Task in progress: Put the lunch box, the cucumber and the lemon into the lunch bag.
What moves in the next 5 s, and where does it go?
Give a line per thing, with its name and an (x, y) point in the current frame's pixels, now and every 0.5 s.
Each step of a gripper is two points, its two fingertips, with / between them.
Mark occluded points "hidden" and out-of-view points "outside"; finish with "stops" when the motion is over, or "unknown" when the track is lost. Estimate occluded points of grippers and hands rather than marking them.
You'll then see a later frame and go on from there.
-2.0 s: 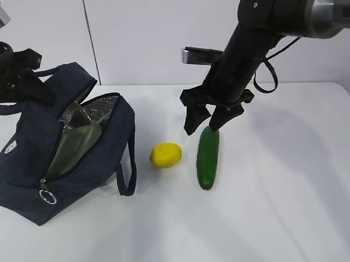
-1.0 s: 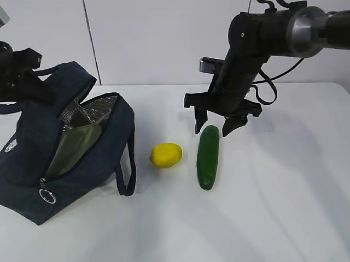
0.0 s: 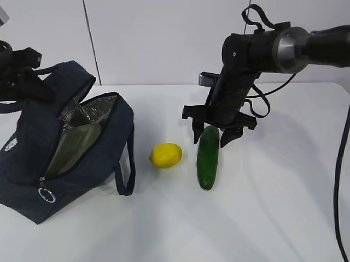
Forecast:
green cucumber: (208, 157) (206, 157) (208, 157) (211, 126) (155, 104) (117, 115) (86, 131) (76, 118) (73, 127) hidden hidden
robot's right gripper: (197, 141)/(219, 145) (197, 140)/(219, 144) (200, 143)/(216, 145) (201, 113)/(217, 113) (145, 86)/(160, 92) (104, 94)/(121, 100) (77, 104)/(94, 112) (69, 91)/(85, 101) (65, 100)/(83, 111) (69, 115)/(90, 123) (107, 98)/(129, 99)

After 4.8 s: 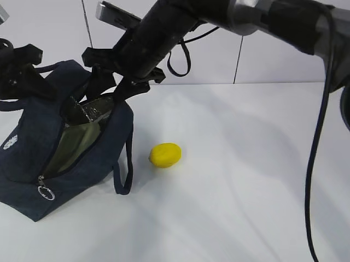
navy lunch bag: (63, 143) (63, 143) (63, 143) (63, 144) (63, 144) (60, 145) (58, 145) stops
robot's left gripper: (55, 96)/(55, 96) (55, 97)/(55, 97) (54, 99)/(54, 99) (53, 101)/(53, 101) (53, 101)/(53, 101) (41, 108)/(41, 108) (29, 110)/(29, 110) stops
robot's right gripper: (90, 97)/(112, 100) (134, 97)/(154, 93) (146, 103)/(160, 92) (171, 125)/(174, 109) (179, 131)/(179, 114) (171, 144)/(169, 127) (170, 145)/(166, 129) (170, 158)/(166, 143) stops

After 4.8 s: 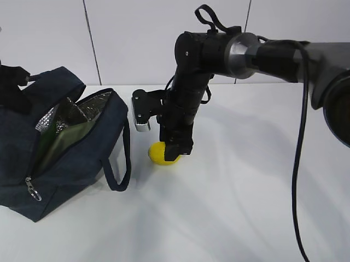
yellow lemon: (164, 153) (163, 153) (162, 153) (164, 144) (165, 135) (167, 125) (131, 91) (86, 89) (77, 121) (63, 133) (52, 136)
robot's left gripper: (28, 110)/(28, 110) (28, 110)/(28, 110) (28, 110)/(28, 110) (28, 110)/(28, 110) (28, 110)/(28, 110) (29, 110)/(29, 110) (31, 109)/(31, 109) (34, 107)/(34, 107) stops
robot's right gripper: (169, 158)/(165, 142) (169, 160)/(165, 144) (168, 158)/(165, 145) (168, 158)/(166, 145) (169, 158)/(167, 147) (168, 134)/(173, 123) (134, 99)/(147, 95) (77, 80)/(92, 85) (74, 107)/(88, 111) (70, 106)/(89, 111) (124, 93)/(142, 94)

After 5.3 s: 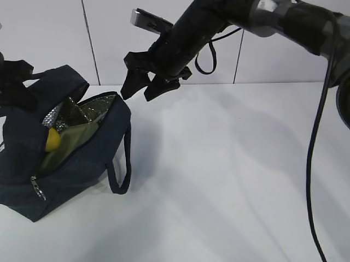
yellow lemon: (48, 140) (48, 140) (49, 139) (51, 137) (52, 136) (51, 137) (51, 137) (50, 137) (50, 139) (65, 154) (92, 167)
navy lunch bag: (60, 145) (60, 145) (60, 145) (60, 145) (60, 145) (60, 145) (60, 145) (59, 145) (58, 145) (69, 146) (99, 156)
pale green lunch box: (68, 152) (68, 152) (68, 152) (68, 152) (68, 152) (68, 152) (68, 152) (68, 151) (69, 151) (85, 154) (110, 163)
robot's left gripper: (35, 107)/(35, 107) (35, 107)/(35, 107) (35, 107)/(35, 107) (34, 107)/(34, 107) (34, 106)/(34, 106) (34, 106)/(34, 106) (34, 106)/(34, 106) (34, 106)/(34, 106) (34, 106)/(34, 106) (38, 100)/(38, 100) (67, 122)/(67, 122)
robot's right gripper: (126, 96)/(145, 98) (109, 114)/(127, 120) (106, 111)/(123, 121) (116, 132)/(131, 143) (118, 132)/(132, 142) (119, 129)/(133, 140) (116, 133)/(129, 143) (105, 139)/(117, 147) (108, 145)/(109, 145) (119, 131)/(120, 131) (143, 127)/(144, 127)

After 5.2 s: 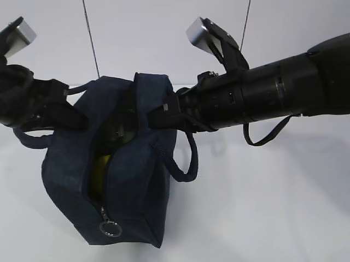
yellow lemon: (103, 172) (121, 171) hidden hidden (150, 156) hidden hidden hidden hidden hidden (153, 154)
navy lunch bag: (110, 160) (129, 163) (153, 165) (155, 160) (157, 154) (156, 148) stops
pale green lunch box: (119, 166) (137, 165) (157, 165) (159, 160) (160, 154) (159, 148) (159, 147) hidden hidden (159, 148) (159, 148)
robot's left gripper: (84, 125)/(84, 125) (110, 123)/(110, 123) (137, 129)/(137, 129) (138, 130)/(138, 130) (134, 123)/(134, 123) (134, 117)/(134, 117) stops
robot's right gripper: (149, 120)/(150, 120) (170, 130)/(171, 130) (185, 135)/(186, 134) (191, 126)/(192, 126) (181, 119)/(182, 118) (178, 109)/(178, 109) (176, 109)/(179, 107) (169, 106)/(183, 98) (178, 134)/(187, 121) (193, 183)/(198, 165) (188, 211)/(192, 190)

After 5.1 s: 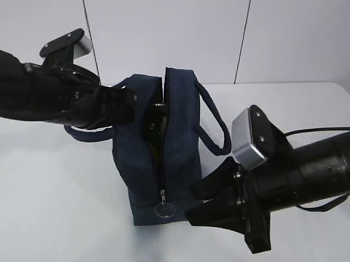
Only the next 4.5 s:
robot's right gripper: (187, 216)/(190, 195) (176, 226)/(178, 203) (173, 223)/(175, 202) (172, 220)/(174, 199) (171, 222)/(174, 201) (164, 230)/(166, 208) (152, 228)/(155, 209) (146, 223)/(151, 205) (140, 227)/(145, 213) (147, 216)/(153, 205)

